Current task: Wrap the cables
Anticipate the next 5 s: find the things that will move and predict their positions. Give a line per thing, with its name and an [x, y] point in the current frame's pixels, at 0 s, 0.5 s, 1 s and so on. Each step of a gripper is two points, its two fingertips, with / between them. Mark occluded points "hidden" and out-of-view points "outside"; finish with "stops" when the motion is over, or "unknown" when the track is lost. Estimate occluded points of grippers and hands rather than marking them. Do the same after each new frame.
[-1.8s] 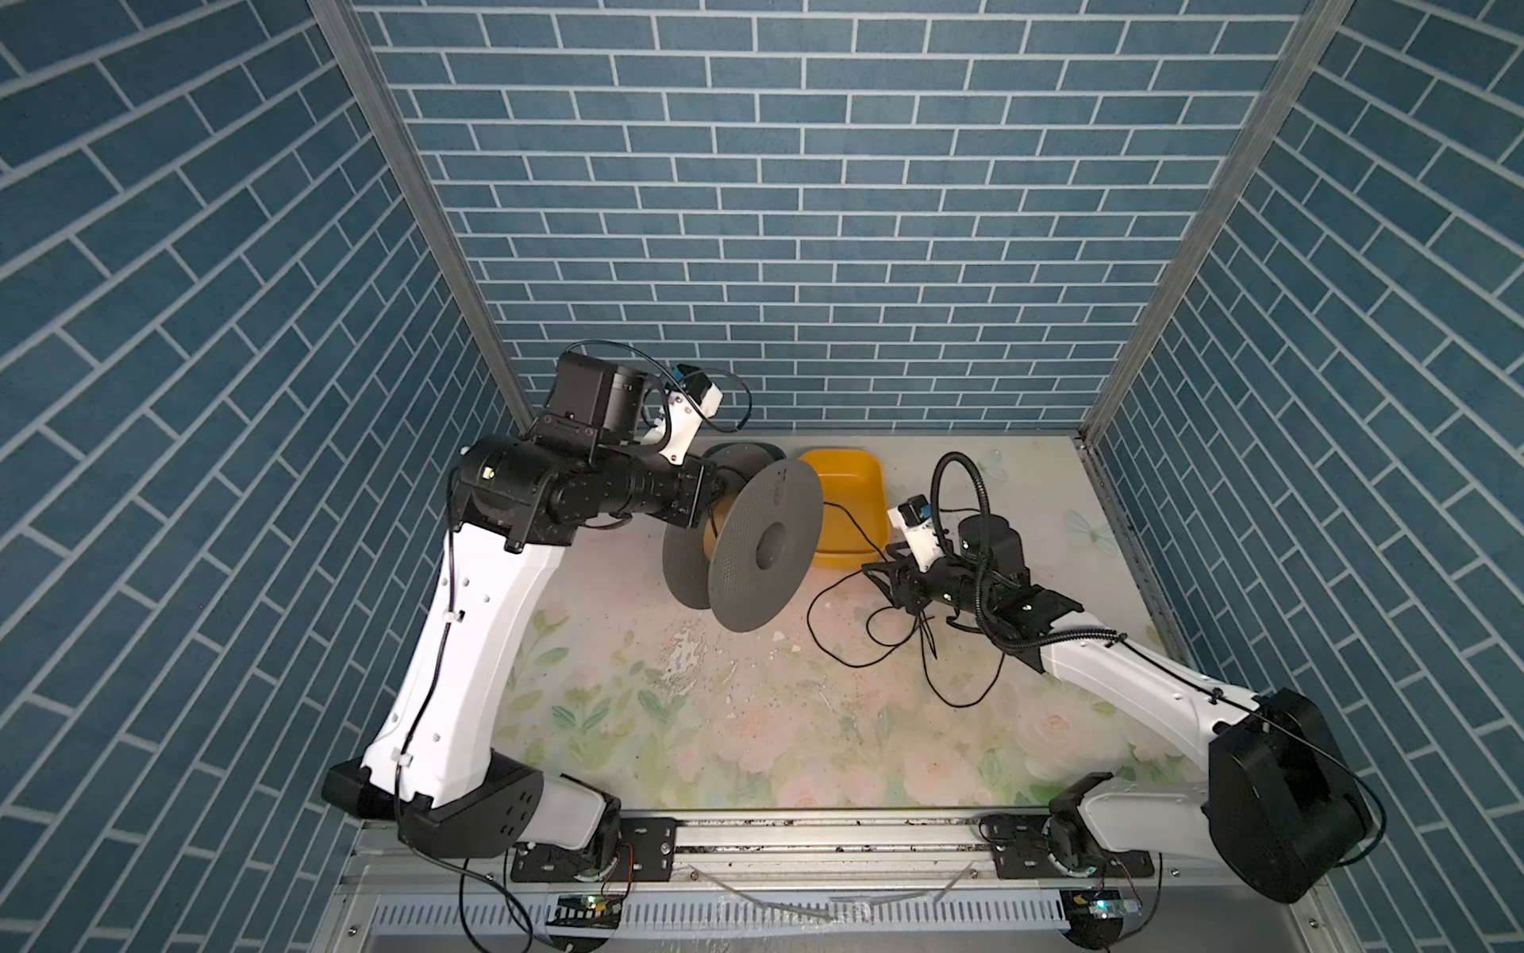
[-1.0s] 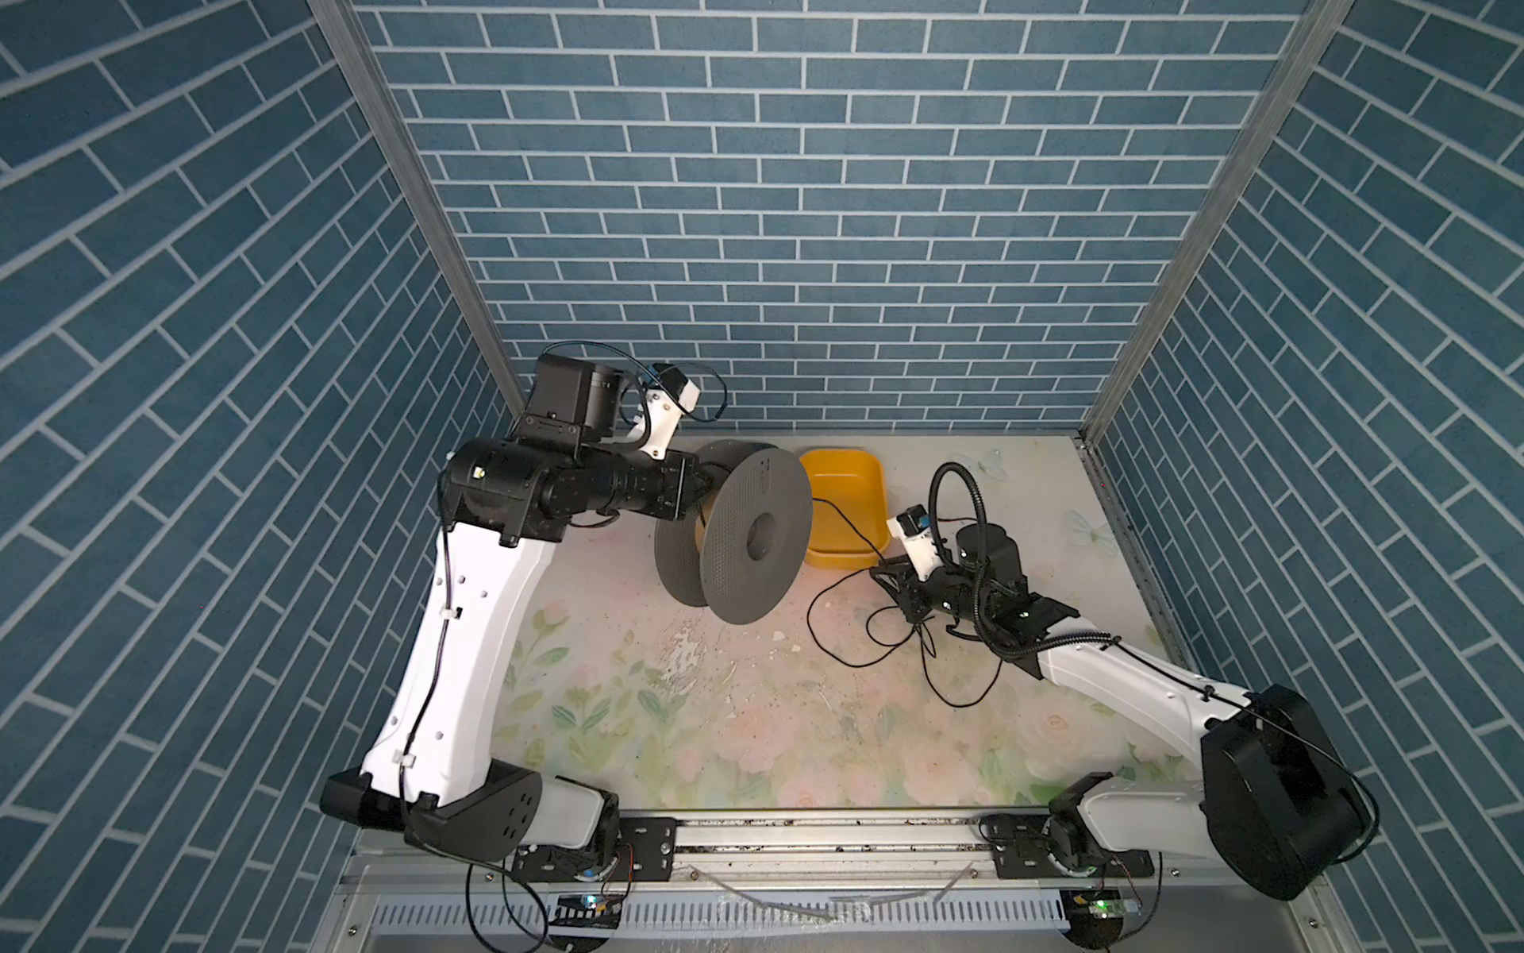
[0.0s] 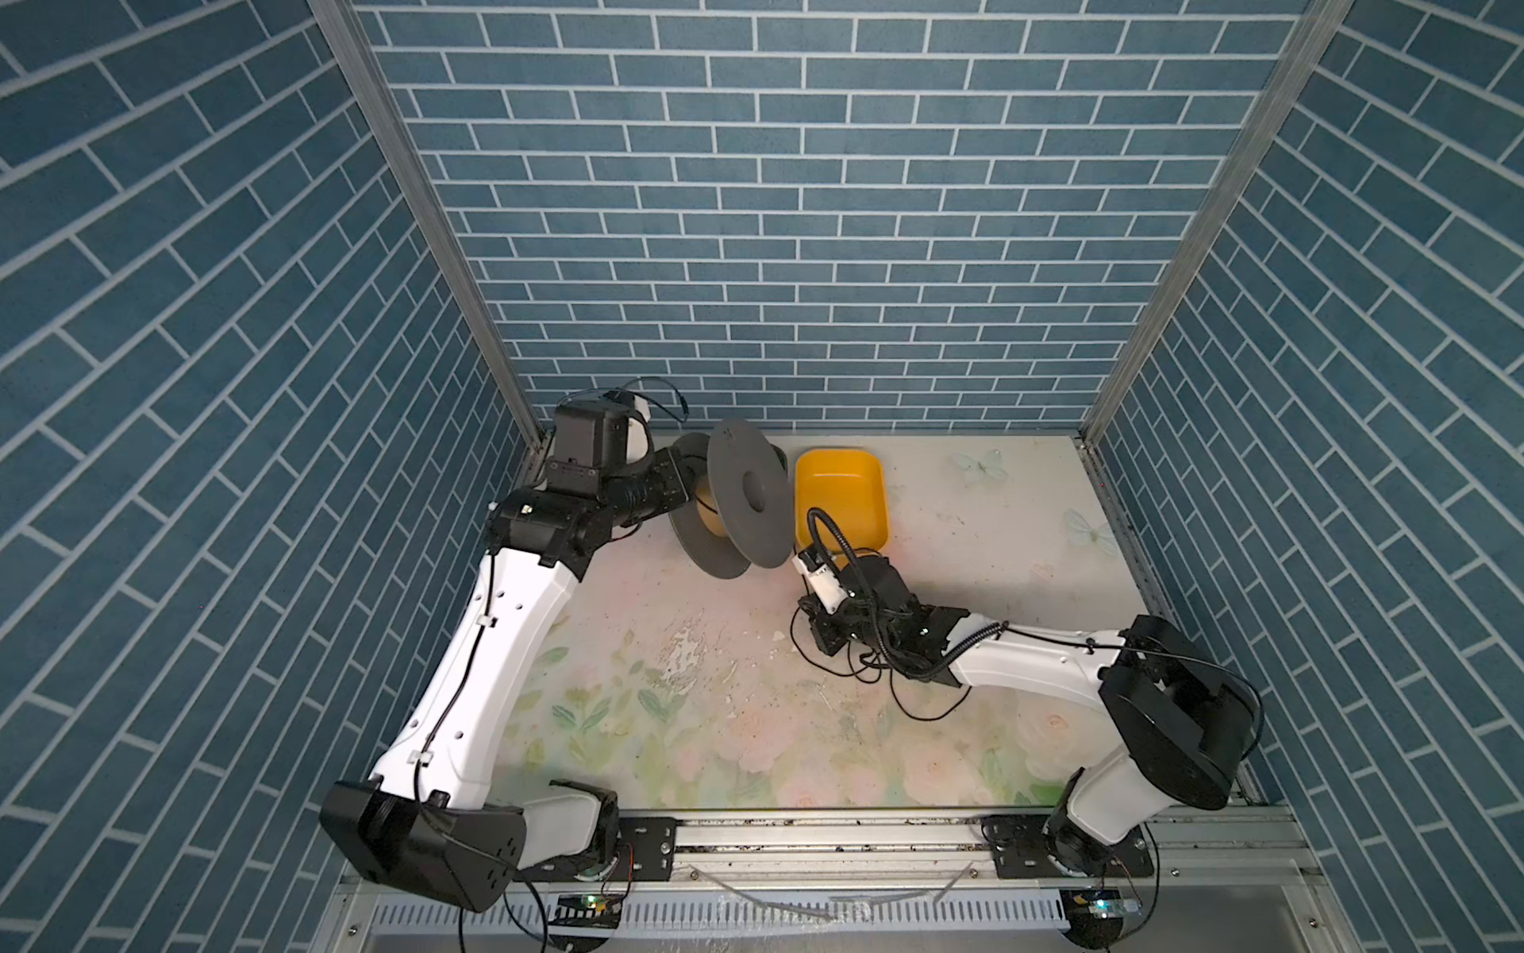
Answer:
grey spool with orange core: [731, 500] [706, 502] [699, 511] [716, 526] [725, 532] [732, 538] [733, 544] [741, 567] [748, 567] [748, 557] [760, 550]
thin black cable: [860, 648] [815, 657] [786, 661] [783, 658] [783, 651] [784, 645] [785, 644] [786, 631] stops
robot's left gripper: [690, 474]/[693, 473] [654, 480]/[657, 479] [666, 493]/[669, 492] [687, 490]/[690, 490] [707, 493]/[710, 493] [718, 503]/[721, 503] [721, 503]/[724, 503] [733, 529]/[736, 530] [738, 515]/[741, 516] [737, 507]/[739, 508] [745, 496]/[747, 497]
robot's right gripper: [801, 604]/[802, 603] [752, 616]/[753, 615] [734, 610]/[735, 609] [751, 555]/[753, 554] [771, 525]/[772, 524] [772, 520]/[773, 519] [773, 523]/[775, 522] [805, 491]/[812, 486] [810, 497]/[821, 490] [812, 544]/[841, 521] [834, 586]/[855, 564]

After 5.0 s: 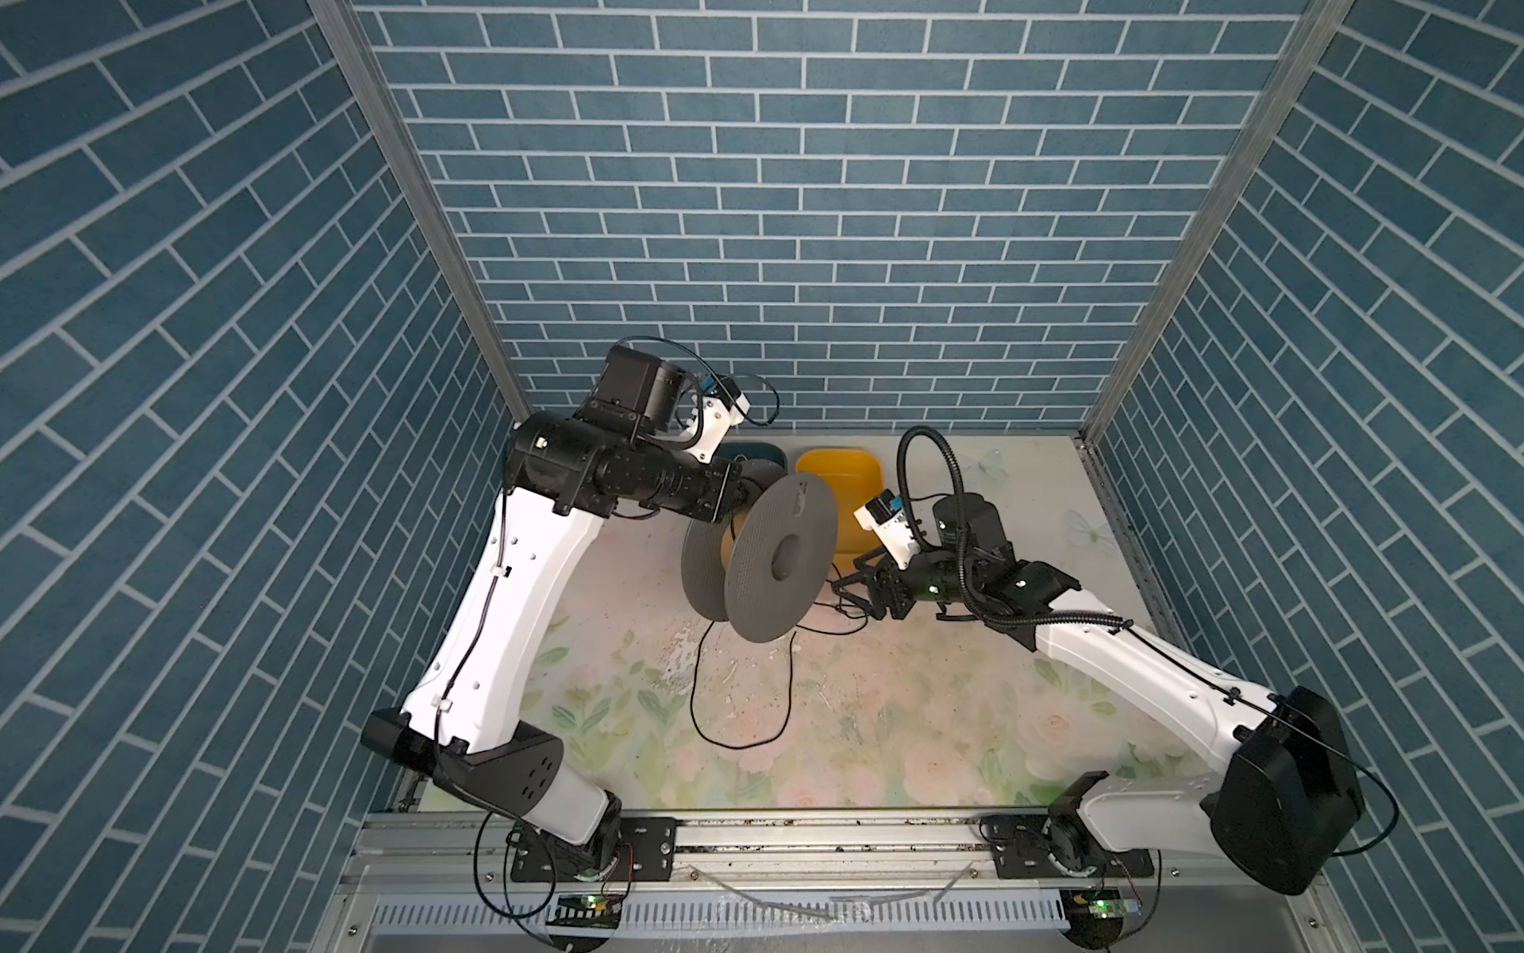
grey spool with orange core: [760, 550] [769, 550] [726, 498] [710, 484] [700, 472] [691, 461] [704, 482] [707, 505] [729, 531] [743, 540] [747, 558]
thin black cable: [781, 624] [781, 624] [786, 619] [786, 619] [769, 619] [751, 619] [746, 617] stops
robot's left gripper: [745, 496]/[747, 497] [753, 495]/[756, 496] [694, 457]/[697, 456] [667, 452]/[669, 452] [644, 442]/[646, 441] [648, 435]/[651, 433] [669, 447]/[672, 447] [691, 462]/[694, 463] [716, 494]/[719, 495] [742, 503]/[744, 504] [743, 511]/[746, 512]
robot's right gripper: [834, 586]/[855, 564] [827, 566]/[835, 558] [861, 582]/[862, 582] [864, 583]/[865, 582] [823, 597]/[824, 596] [780, 596]/[782, 595] [768, 566]/[769, 565] [767, 531]/[768, 529] [803, 499]/[805, 498] [817, 490]/[818, 489] [855, 487]/[877, 474]

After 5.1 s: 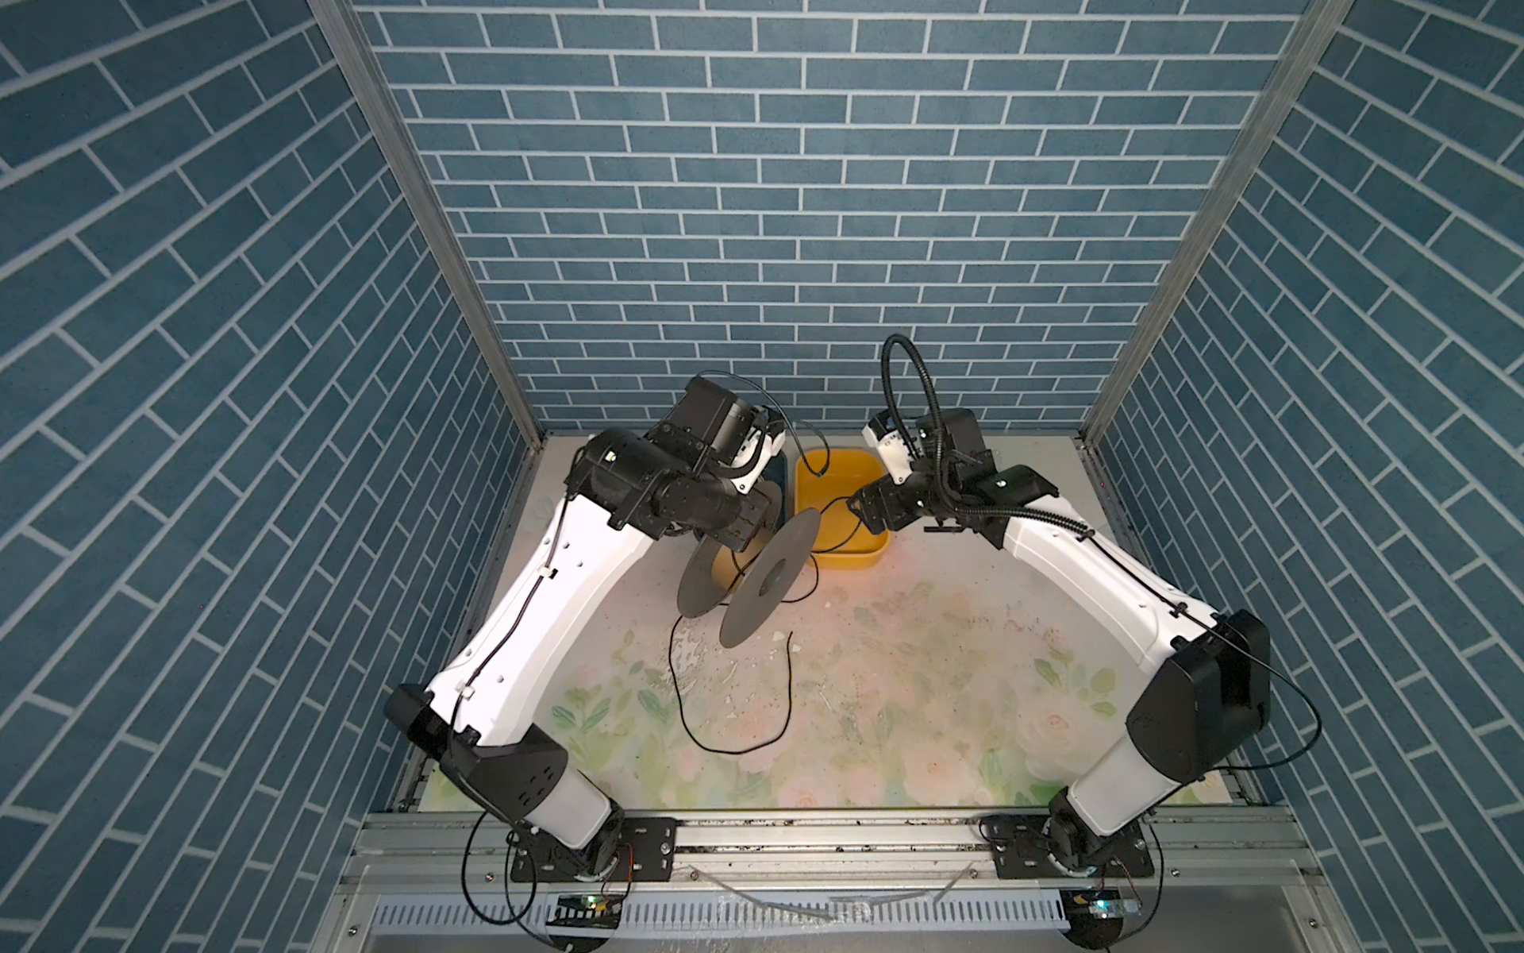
grey spool with orange core: [748, 565] [767, 546] [774, 517] [776, 502] [773, 492] [725, 476] [673, 470] [664, 478] [693, 485] [734, 495] [751, 497]
thin black cable: [743, 605] [741, 607] [739, 608] [738, 608] [738, 607] [744, 603] [802, 613] [857, 618] [833, 628] [773, 645] [753, 650]
robot's left gripper: [746, 513]/[749, 515] [759, 491]/[762, 492] [758, 468]/[760, 468] [752, 455]/[755, 454] [747, 452]/[750, 451] [689, 437]/[692, 436] [629, 439]/[632, 438] [620, 450]/[623, 449] [655, 451]/[658, 450] [707, 465]/[709, 464] [714, 459]/[716, 459]
robot's right gripper: [848, 505]/[888, 482] [862, 536]/[907, 513] [850, 567]/[880, 556] [793, 569]/[818, 551] [778, 542]/[798, 529] [815, 522]/[816, 522] [913, 526]/[914, 526] [1000, 555]/[1001, 556] [971, 562]/[994, 566] [903, 562]/[932, 553] [835, 569]/[856, 559]

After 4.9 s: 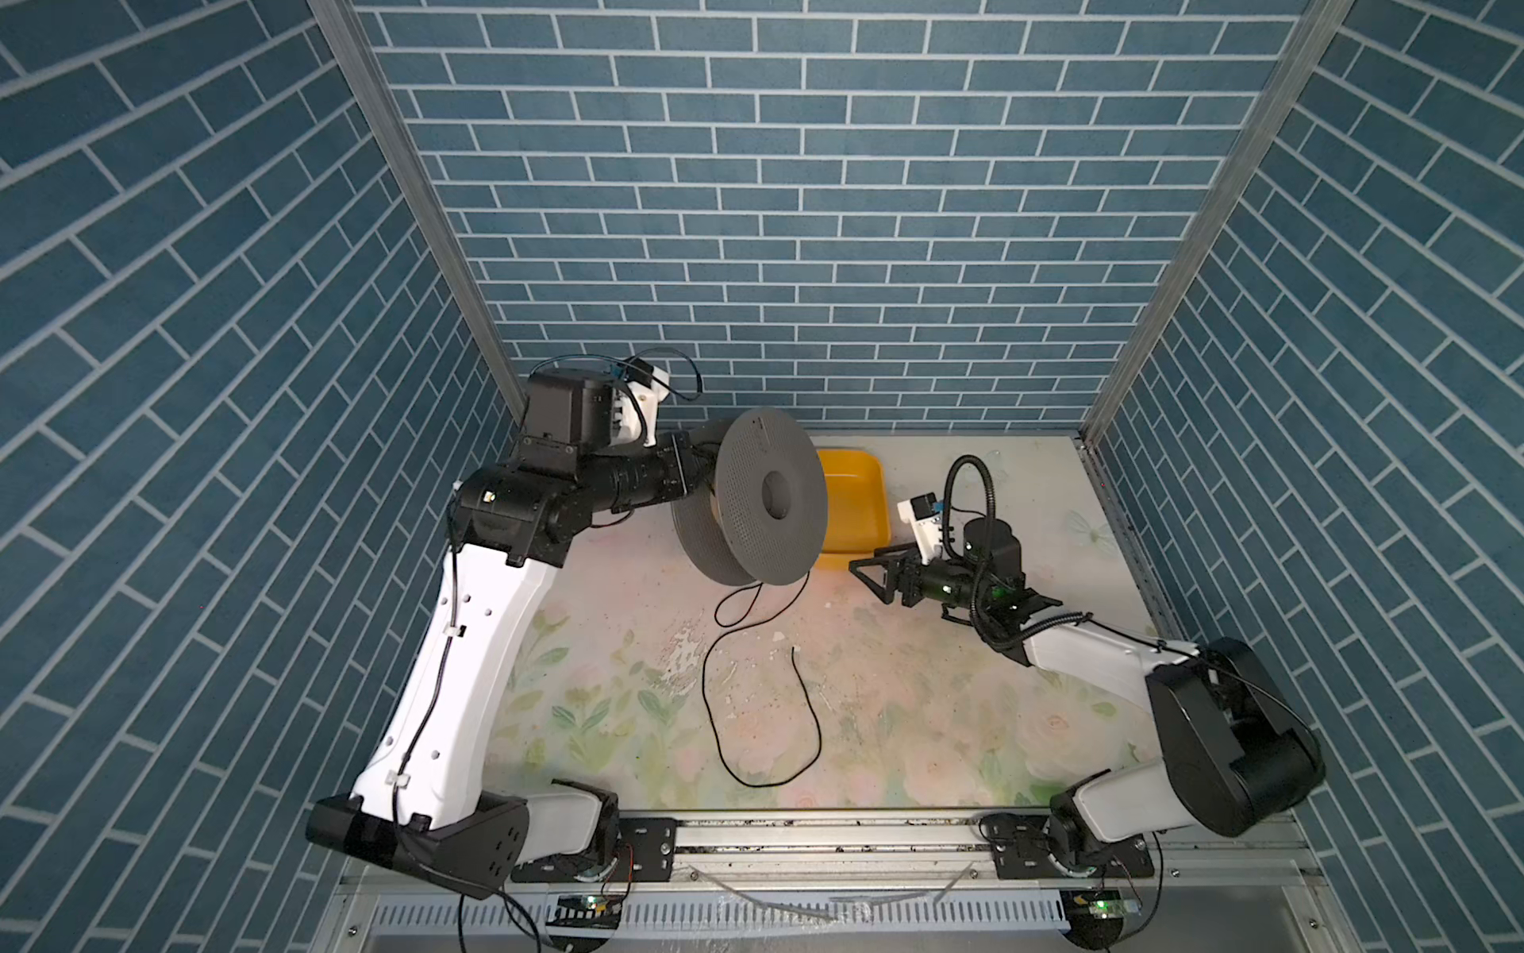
grey spool with orange core: [750, 498] [753, 493] [755, 488] [744, 484] [728, 489] [727, 503] [730, 514] [742, 531] [747, 546] [746, 558] [747, 568]
thin black cable: [753, 650] [753, 650] [753, 650] [755, 650] [759, 654] [758, 646] [767, 635] [778, 624] [785, 624] [792, 632] [798, 638]
robot's left gripper: [713, 460]/[715, 460] [714, 457]/[717, 456] [716, 453]/[718, 453] [705, 455]/[708, 454] [688, 456]/[691, 455] [705, 475]/[708, 475] [715, 481]/[718, 481] [730, 489]/[733, 489] [743, 495]/[746, 496] [747, 505]/[749, 506] [751, 523]/[753, 525]
robot's right gripper: [851, 566]/[873, 554] [802, 550]/[817, 542] [795, 541]/[796, 541] [793, 573]/[794, 573] [792, 614]/[793, 613] [774, 582]/[775, 580] [787, 543]/[789, 542] [791, 515]/[793, 514] [803, 507]/[805, 506] [807, 499]/[814, 494] [815, 476]/[828, 469]

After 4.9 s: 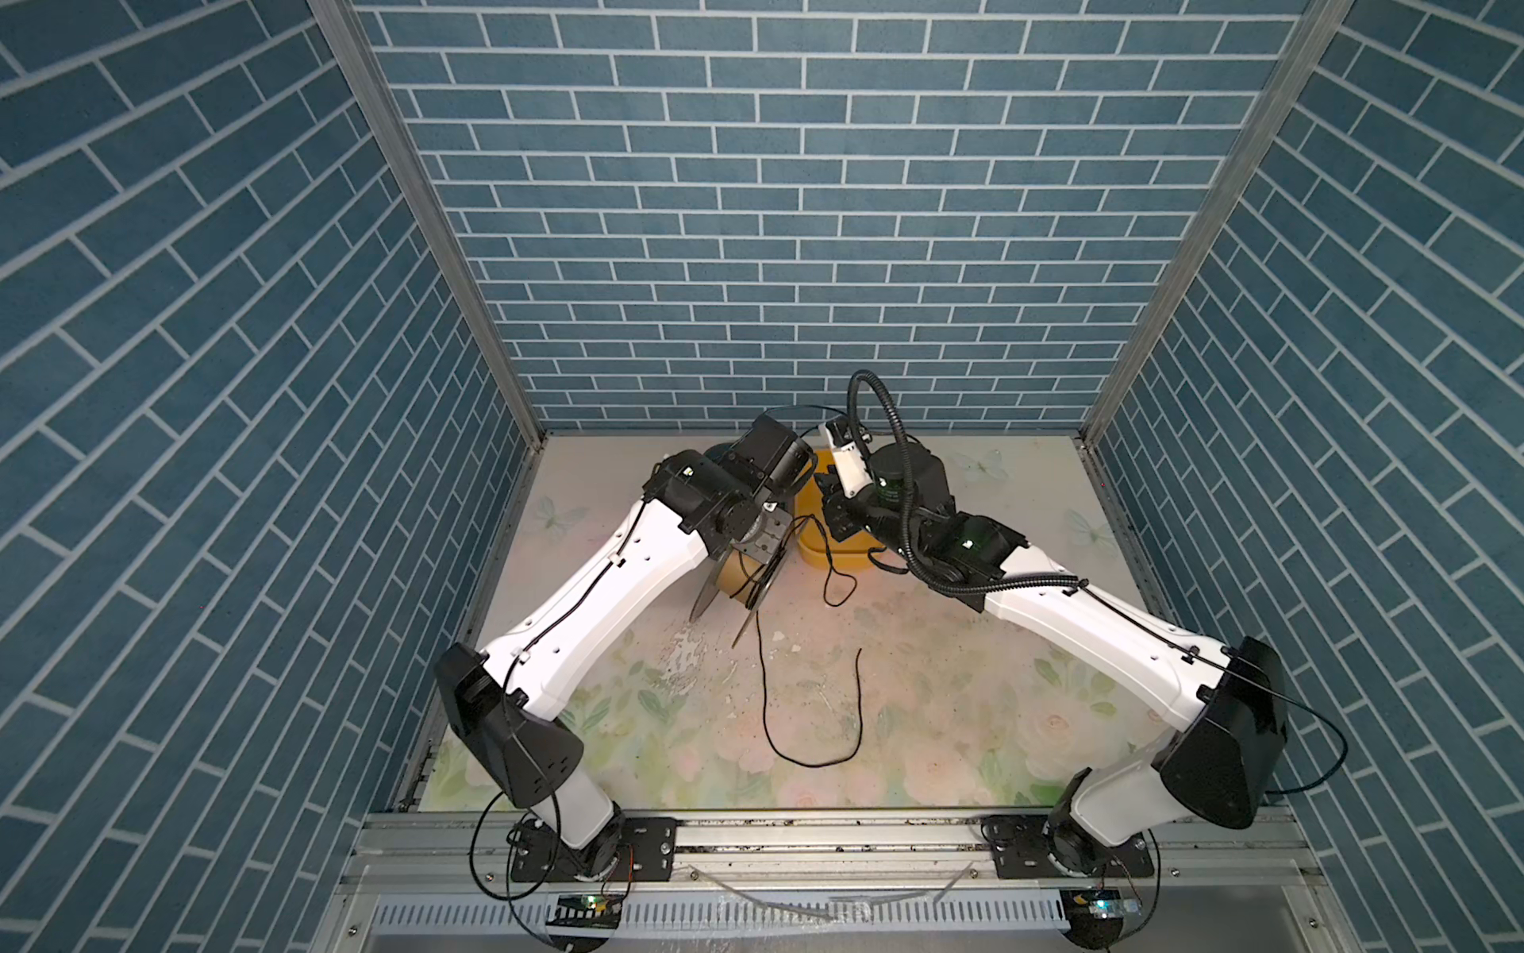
grey spool with orange core: [745, 567] [752, 572] [755, 554] [765, 539] [774, 527] [774, 526] [726, 511] [645, 494] [638, 494] [661, 492] [697, 497]
thin black cable: [798, 639] [798, 635] [798, 624] [802, 608] [805, 596] [805, 596] [815, 597] [874, 590] [975, 596] [947, 597] [924, 606]
robot's left gripper: [749, 524]/[751, 525] [750, 522]/[753, 523] [743, 493]/[745, 494] [754, 475]/[757, 476] [762, 477]/[764, 478] [766, 477]/[769, 478] [705, 464]/[707, 464] [603, 464]/[605, 463] [581, 466]/[584, 464] [591, 463]/[594, 462] [660, 465]/[663, 464]
robot's right gripper: [817, 476]/[829, 469] [806, 495]/[843, 470] [871, 526]/[915, 505] [849, 584]/[879, 564] [795, 587]/[817, 570] [770, 567]/[785, 552] [788, 567]/[788, 567] [874, 556]/[875, 556] [997, 568]/[998, 569] [986, 563]/[1004, 567] [931, 563]/[974, 559]

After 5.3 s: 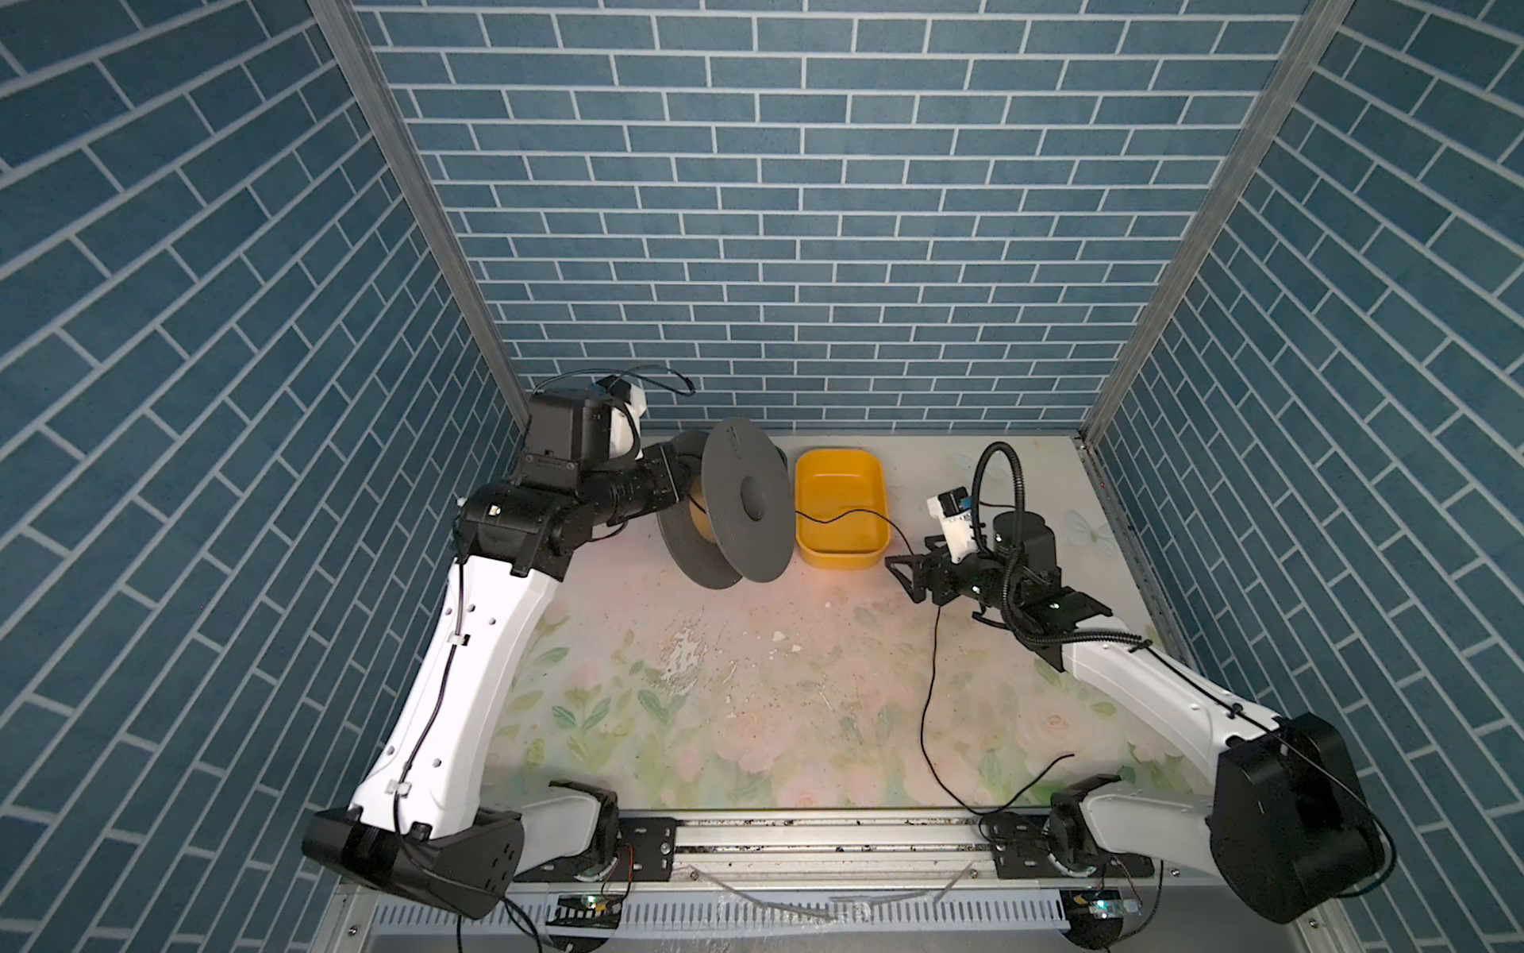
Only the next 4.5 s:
grey spool with orange core: [724, 505] [736, 510] [738, 510] [741, 509] [739, 495] [726, 487] [712, 508] [731, 533] [743, 551] [743, 565]
thin black cable: [936, 619] [943, 619] [948, 610] [957, 599] [962, 605] [933, 605] [905, 617] stops
robot's left gripper: [688, 471]/[690, 470] [699, 477]/[701, 476] [701, 478]/[704, 477] [703, 478]/[705, 477] [707, 456]/[709, 455] [686, 454]/[689, 454] [673, 477]/[675, 476] [710, 493]/[713, 493] [732, 513]/[734, 513] [735, 523]/[737, 524]
robot's right gripper: [886, 561]/[923, 543] [831, 544]/[860, 518] [793, 522]/[815, 497] [787, 523]/[788, 523] [810, 543]/[810, 542] [790, 581]/[791, 580] [763, 591]/[764, 590] [766, 527]/[767, 526] [789, 502]/[790, 502] [804, 487]/[812, 482]

